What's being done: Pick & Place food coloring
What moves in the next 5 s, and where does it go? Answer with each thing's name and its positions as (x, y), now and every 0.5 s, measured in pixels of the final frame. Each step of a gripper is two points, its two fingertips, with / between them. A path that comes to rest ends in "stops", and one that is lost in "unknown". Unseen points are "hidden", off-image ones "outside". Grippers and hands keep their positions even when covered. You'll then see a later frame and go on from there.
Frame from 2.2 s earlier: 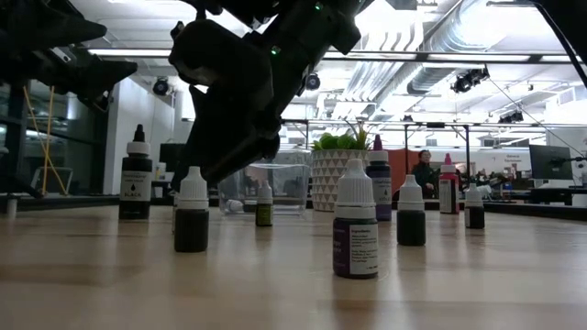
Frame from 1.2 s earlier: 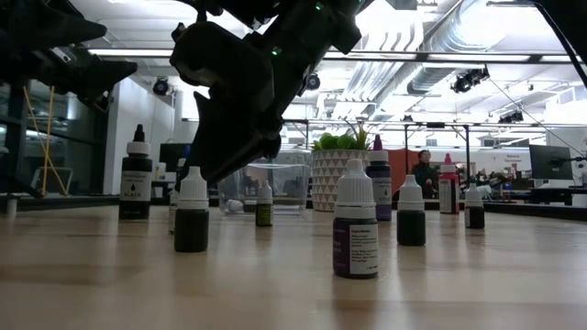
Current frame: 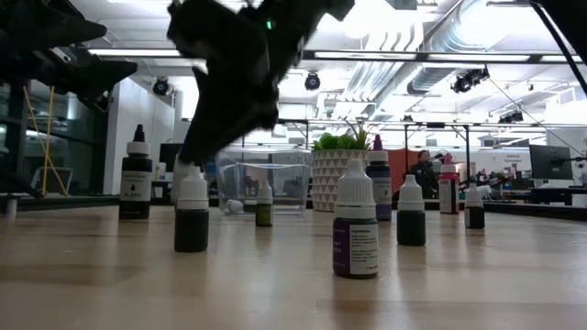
small pink-label food coloring bottle: (182, 181) (216, 123) (239, 101) (245, 131) (251, 162) (253, 183) (250, 192) (247, 196) stops
robot's right gripper: (188, 159)/(190, 160) (221, 81)/(223, 82) (241, 88)/(243, 89) (256, 110)/(259, 111) (250, 151)/(254, 153) (253, 174)/(256, 175) (248, 177)/(252, 179) (247, 180)/(253, 182) (246, 172)/(254, 175) (255, 105)/(262, 110) (280, 53)/(281, 60)

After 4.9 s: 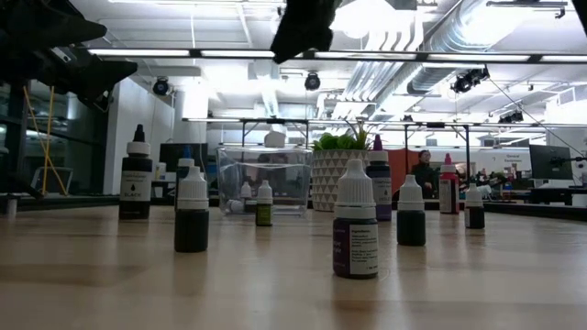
robot's right gripper: (273, 54)/(275, 62) (286, 56)/(288, 65) (286, 127)/(290, 132) (276, 165)/(277, 166) (271, 194)/(274, 192) (266, 189)/(271, 187) (258, 185)/(263, 186) (256, 186)/(261, 188) (258, 190)/(262, 191) (258, 195)/(262, 196) (259, 196)/(263, 197)

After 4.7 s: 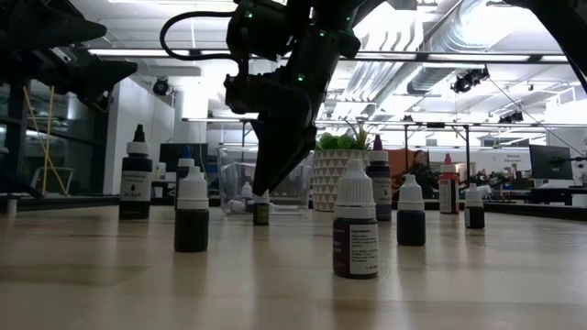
small green-label food coloring bottle: (261, 204) (261, 204) (262, 204) (254, 148) (235, 71) (254, 64) (276, 73) (279, 118) (274, 170) (269, 189) (264, 194)
robot's right gripper: (258, 195)/(263, 197) (259, 196)/(262, 197) (260, 195)/(262, 195) (252, 136)/(254, 138) (235, 62)/(238, 65) (254, 57)/(257, 59) (277, 42)/(279, 45) (274, 115)/(277, 117) (271, 166)/(274, 167) (265, 178)/(267, 179) (262, 187)/(264, 188)

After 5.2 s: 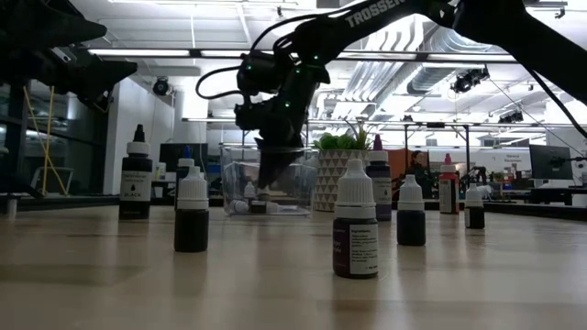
robot's right gripper: (261, 187)/(263, 188) (259, 186)/(262, 187) (259, 186)/(264, 187) (254, 147)/(259, 149) (289, 48)/(289, 55) outside/(377, 1) (282, 77)/(276, 99) (199, 139)/(204, 149) (202, 179)/(210, 184) (192, 191)/(202, 195) (181, 185)/(193, 190)

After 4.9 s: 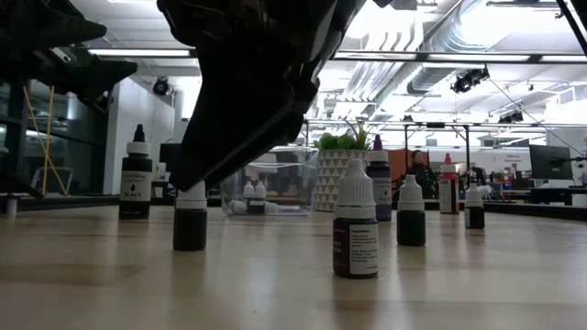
small dark bottle with white cap: (190, 209) (190, 209) (189, 208) (183, 147) (169, 2) (217, 55) (265, 107) (273, 164) (271, 179) (278, 181) (276, 181)
robot's right gripper: (181, 184)/(192, 189) (182, 188)/(194, 192) (186, 189)/(191, 190) (168, 116)/(173, 120) outside (202, 41)/(206, 44) (261, 101)/(264, 102) (270, 159)/(273, 159) (265, 168)/(269, 169) (274, 170)/(279, 171) (272, 169)/(278, 170)

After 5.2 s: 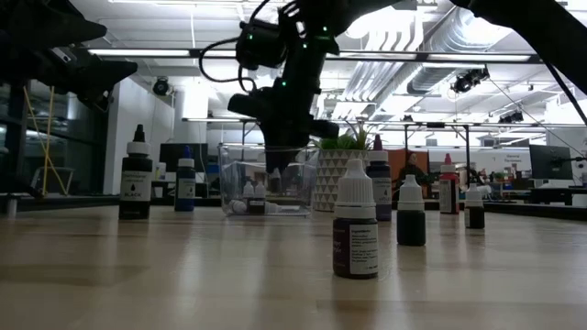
small dark bottle with white cap: (275, 182) (272, 188) (268, 194) stops
robot's right gripper: (271, 173)/(277, 174) (264, 187)/(270, 188) (265, 181)/(273, 183) (264, 178)/(275, 181) (272, 124)/(281, 127) (285, 57)/(290, 66) outside/(386, 5) outside outside outside outside

